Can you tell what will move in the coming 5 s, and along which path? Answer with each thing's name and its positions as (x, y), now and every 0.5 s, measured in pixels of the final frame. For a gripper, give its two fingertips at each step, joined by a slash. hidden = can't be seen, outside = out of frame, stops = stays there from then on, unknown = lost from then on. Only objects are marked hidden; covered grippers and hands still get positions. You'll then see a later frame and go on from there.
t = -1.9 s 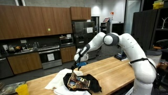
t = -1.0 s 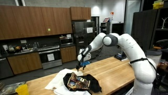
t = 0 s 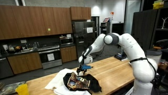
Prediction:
cream tote bag: (64, 79) (64, 79) (64, 79) (64, 78) (64, 76) (65, 74) (68, 67) (79, 54) (82, 53) (91, 49) (110, 50)
gripper: (83, 74)/(78, 75) (84, 74)/(79, 76) (84, 74)/(81, 76) (83, 75)/(82, 75) (81, 75)/(81, 75) (76, 66)/(75, 66) (73, 51)/(72, 51) (79, 39)/(79, 39) (80, 40)/(80, 40) (95, 33)/(95, 33) (112, 40)/(111, 40)

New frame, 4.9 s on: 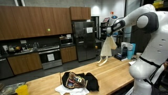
cream tote bag: (108, 47) (115, 56) (123, 54) (126, 54) (125, 56) (122, 63) (122, 65) (123, 65) (125, 65) (125, 67) (125, 67)
gripper: (108, 36)/(108, 36) (118, 46)/(118, 46) (124, 40)/(123, 40) (125, 39)/(125, 39) (125, 41)/(125, 41) (124, 51)/(124, 51) (127, 56)/(127, 56) (133, 52)/(133, 53) (133, 51)/(132, 53) (133, 52)/(132, 54) (122, 54)/(120, 57)

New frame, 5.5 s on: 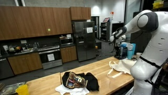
black printed t-shirt: (80, 80) (80, 80) (80, 80) (80, 80) (80, 80) (80, 80) (80, 81) (80, 81) (80, 80) (83, 75) (91, 66)
white garment: (73, 87) (73, 87) (73, 87) (73, 87) (73, 87) (73, 87) (73, 87) (73, 87) (73, 87) (74, 87) (76, 85)
gripper: (120, 57)/(119, 59) (117, 60)/(116, 62) (105, 68)/(106, 70) (96, 73)/(99, 75) (87, 71)/(89, 76) (87, 76)/(89, 81) (90, 82)/(92, 88) (89, 84)/(90, 85) (88, 80)/(89, 80) (90, 63)/(90, 64) (98, 46)/(98, 46)

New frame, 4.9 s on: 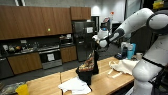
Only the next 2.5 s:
black printed t-shirt: (88, 68) (99, 62) (109, 57) (110, 59) (117, 63) (116, 65)
gripper: (95, 50)/(95, 50) (108, 39)/(108, 39) (109, 39)/(109, 39) (116, 44)/(116, 44) (130, 50)/(129, 50) (121, 54)/(121, 54)

